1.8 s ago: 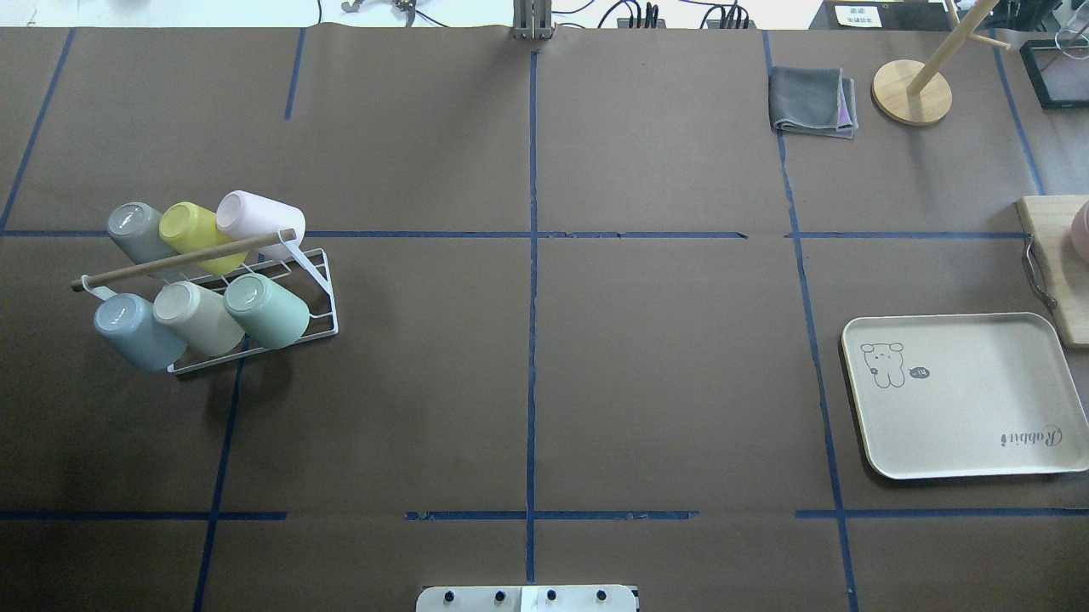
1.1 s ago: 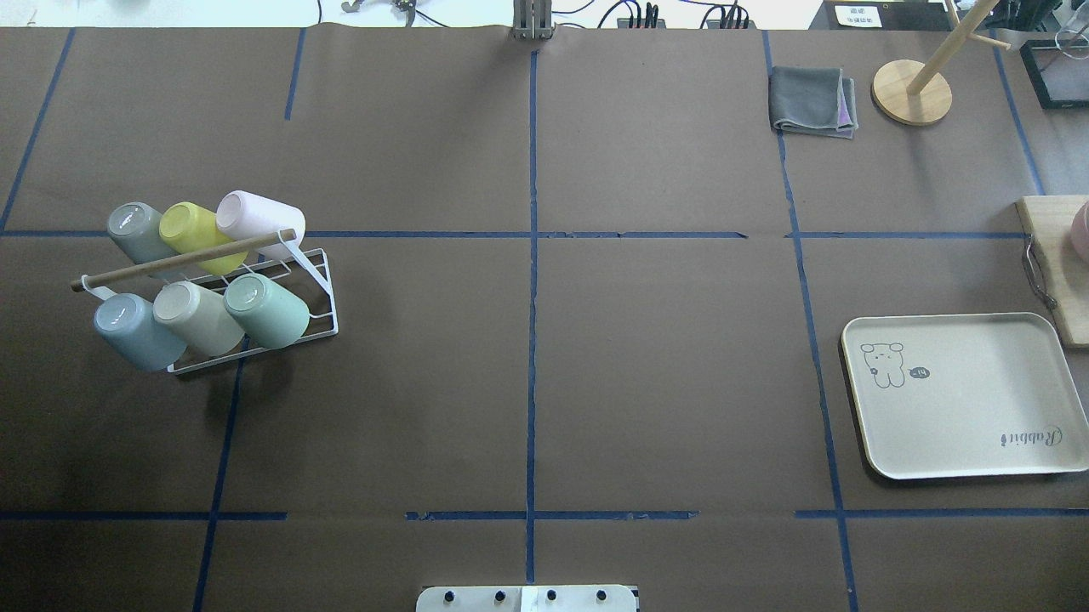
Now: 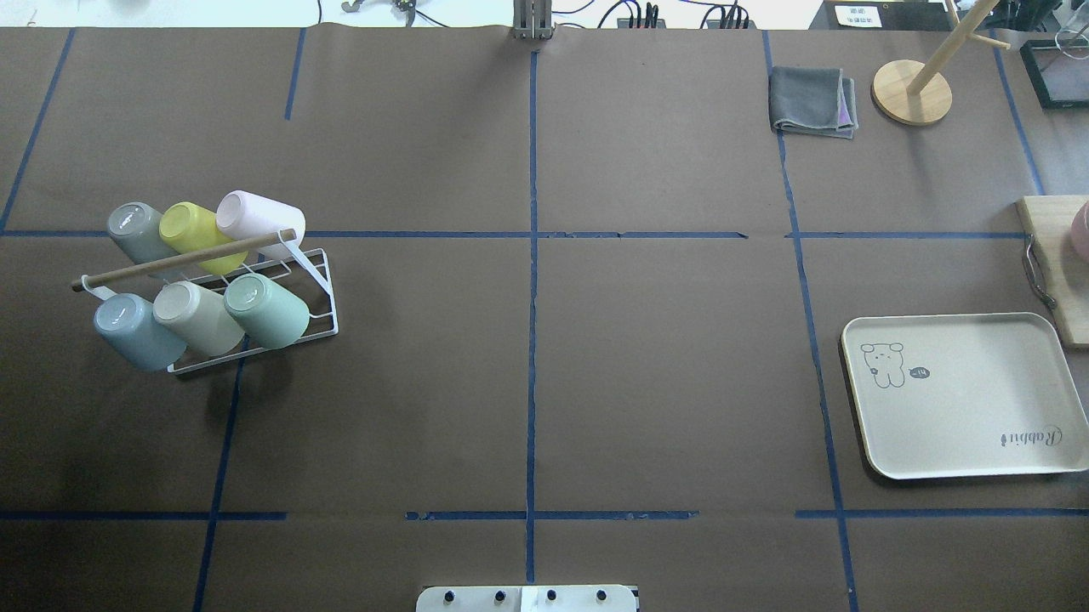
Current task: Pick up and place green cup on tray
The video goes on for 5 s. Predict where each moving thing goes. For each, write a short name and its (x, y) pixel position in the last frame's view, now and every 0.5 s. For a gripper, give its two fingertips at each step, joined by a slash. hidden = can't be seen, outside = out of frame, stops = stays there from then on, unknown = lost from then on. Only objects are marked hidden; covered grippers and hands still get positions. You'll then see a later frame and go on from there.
cream rabbit tray: (966, 394) (966, 394) (966, 394) (966, 394) (966, 394) (968, 394) (951, 385) (881, 348) (761, 317) (623, 323) (566, 335)
robot's right gripper: outside outside (1085, 359)/outside (1065, 380)/outside (1052, 387)/outside (1063, 390)/(1076, 390) (1062, 386)/(1065, 386) (1003, 338)/(1006, 338) (865, 313)/(867, 313) (733, 321)/(736, 322) (644, 349)/(647, 350)

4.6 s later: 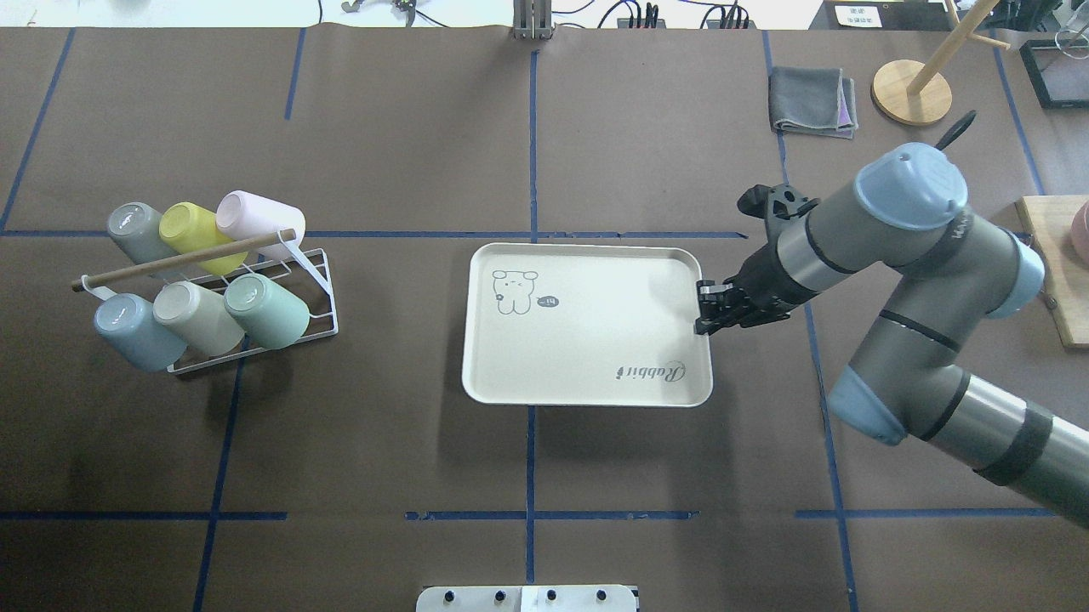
cream rabbit tray: (587, 325) (559, 338) (530, 352) (516, 359) stops
robot's left gripper: outside outside outside outside outside outside outside/(57, 265) (174, 256)/(237, 292) (255, 254)/(310, 309) (292, 254)/(316, 329) (313, 255)/(288, 326)
robot's right gripper: (704, 328)/(707, 328) (637, 355)/(640, 355) (630, 361)/(636, 362) (651, 333)/(676, 339) (762, 282)/(822, 301) (899, 282)/(961, 295) (952, 290)/(1015, 300) (975, 296)/(1039, 304) (1022, 303)/(1087, 308) (1064, 306)/outside outside

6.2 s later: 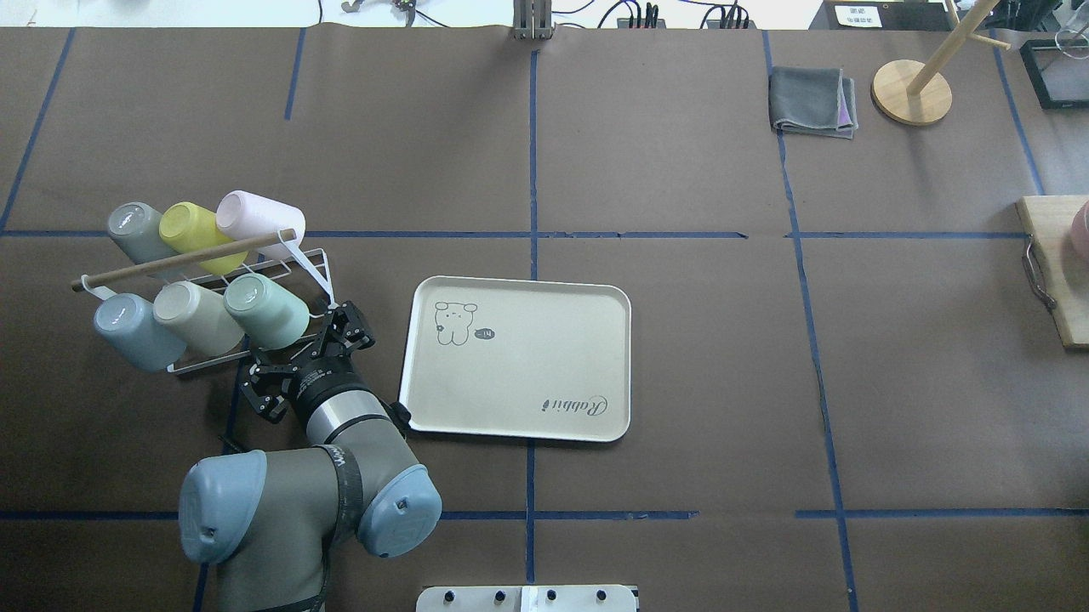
green cup: (267, 309) (267, 309) (267, 309) (267, 309) (267, 309) (265, 307) (263, 303) (257, 293) (235, 270) (224, 256) (274, 274)
robot's left gripper: (316, 301)/(258, 346) (311, 311)/(253, 356) (308, 300)/(250, 344) (301, 291)/(244, 335) (297, 287)/(241, 330) (294, 282)/(239, 326) (289, 280)/(239, 319) (280, 271)/(238, 303) (262, 249)/(219, 284) (257, 236)/(213, 275) (293, 242)/(277, 294)

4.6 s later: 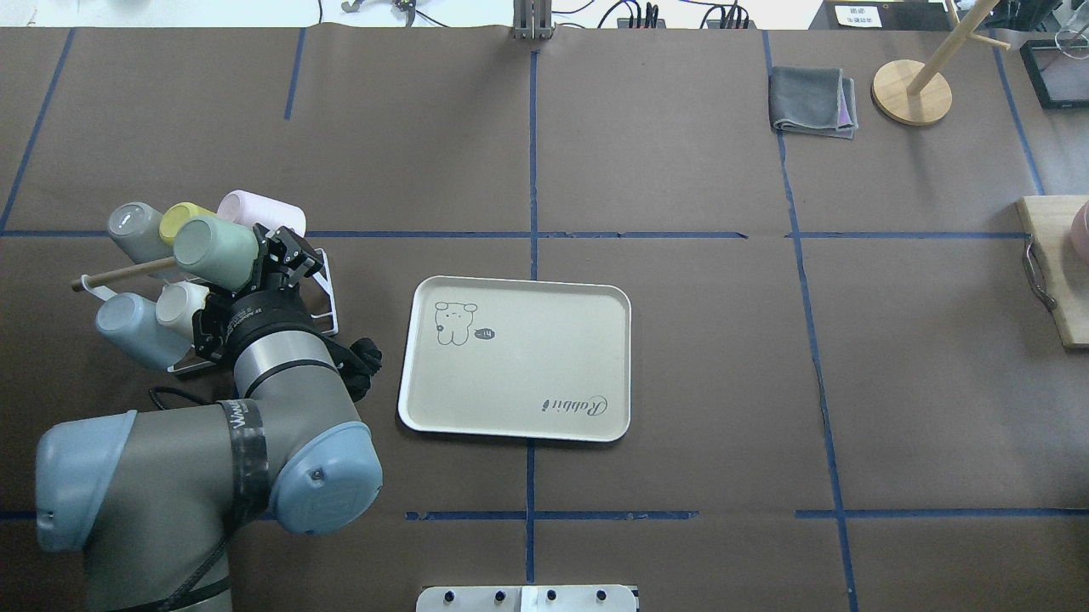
green cup: (221, 253) (299, 281) (405, 282) (452, 288) (489, 298) (507, 312) (526, 319) (526, 326) stops
robot's left gripper: (259, 231)/(217, 273) (315, 248)/(310, 302) (406, 257)/(439, 303) (463, 271)/(503, 299) (475, 286)/(517, 307) (491, 299)/(533, 318) (510, 304)/(551, 323) (508, 311)/(550, 330) (506, 318)/(554, 340) stops

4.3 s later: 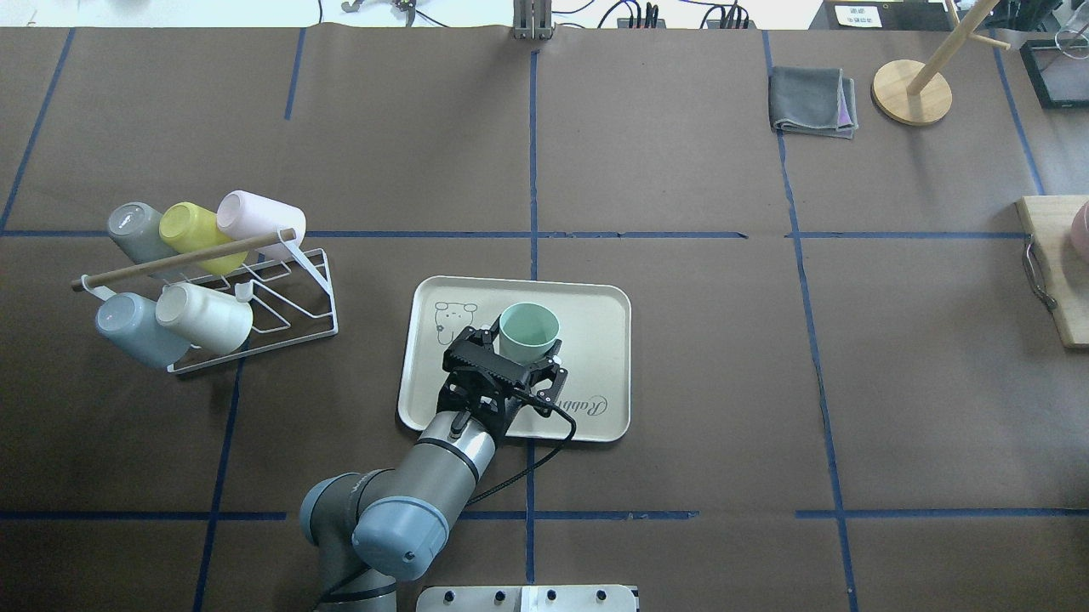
robot's left gripper: (505, 319)/(555, 342) (501, 319)/(556, 345) (507, 312)/(569, 340) (512, 258)/(583, 296) (424, 154)/(499, 192) (331, 94)/(405, 129) (162, 95)/(235, 125) outside/(25, 156) outside outside outside

